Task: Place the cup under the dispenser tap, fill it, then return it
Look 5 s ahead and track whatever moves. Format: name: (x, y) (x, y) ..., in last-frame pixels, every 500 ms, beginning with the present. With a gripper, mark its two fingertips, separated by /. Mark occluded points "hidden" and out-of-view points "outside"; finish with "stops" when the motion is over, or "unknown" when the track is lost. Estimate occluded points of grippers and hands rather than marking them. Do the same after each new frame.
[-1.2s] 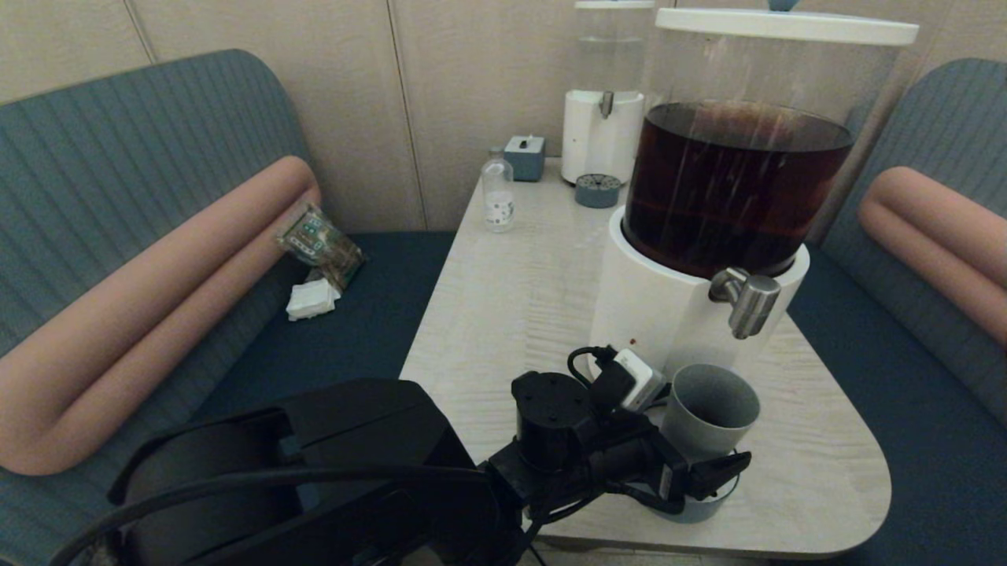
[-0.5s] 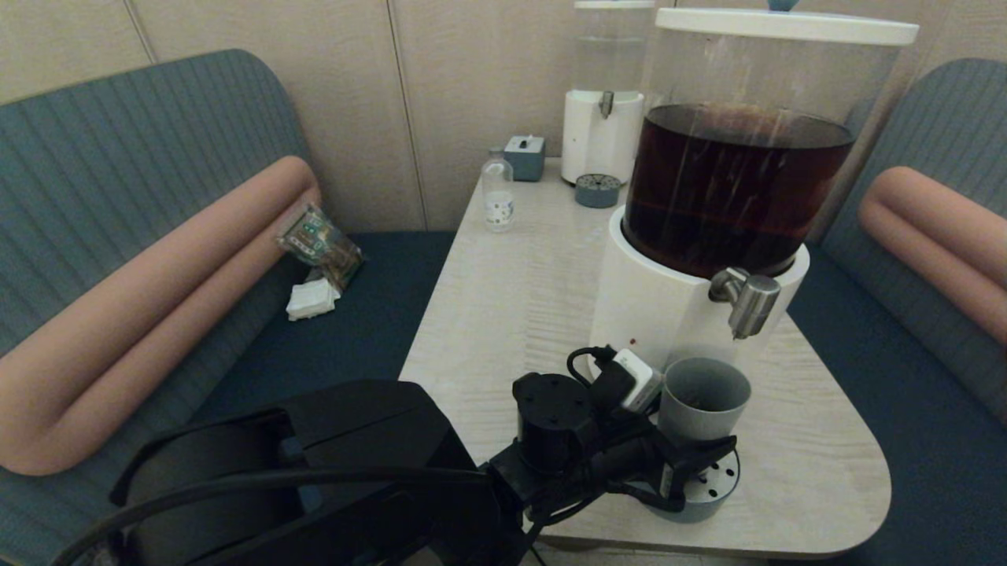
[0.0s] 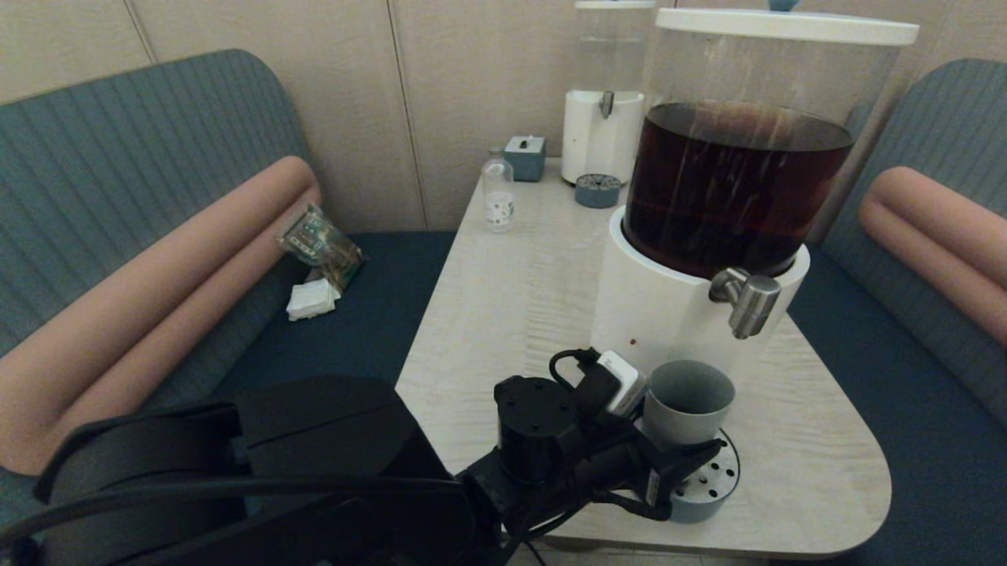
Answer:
grey cup: (681, 418) (611, 391) (511, 339) (480, 312) stops
robot's left gripper: (663, 397)/(709, 435) (611, 383)/(658, 417) (483, 325)/(523, 341) (464, 305)/(500, 315) (471, 312)/(503, 320) (467, 321)/(498, 329) (467, 323)/(498, 330) (467, 323)/(498, 330) (462, 328)/(505, 338) (443, 346)/(494, 359) (407, 345)/(468, 364)

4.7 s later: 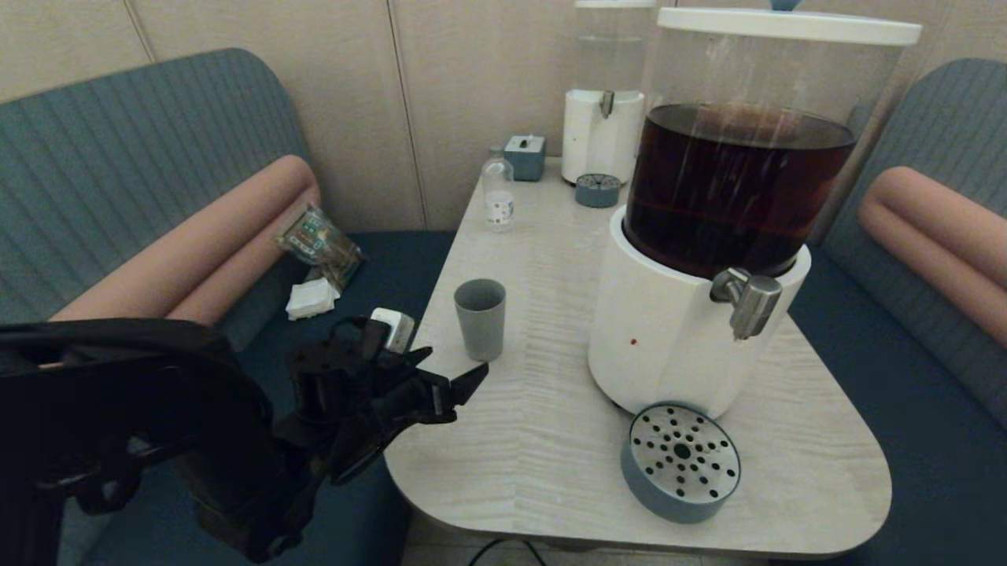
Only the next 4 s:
robot's left gripper: (428, 350)/(484, 366) (368, 337)/(436, 357) (226, 317)/(280, 319) outside outside outside outside outside outside

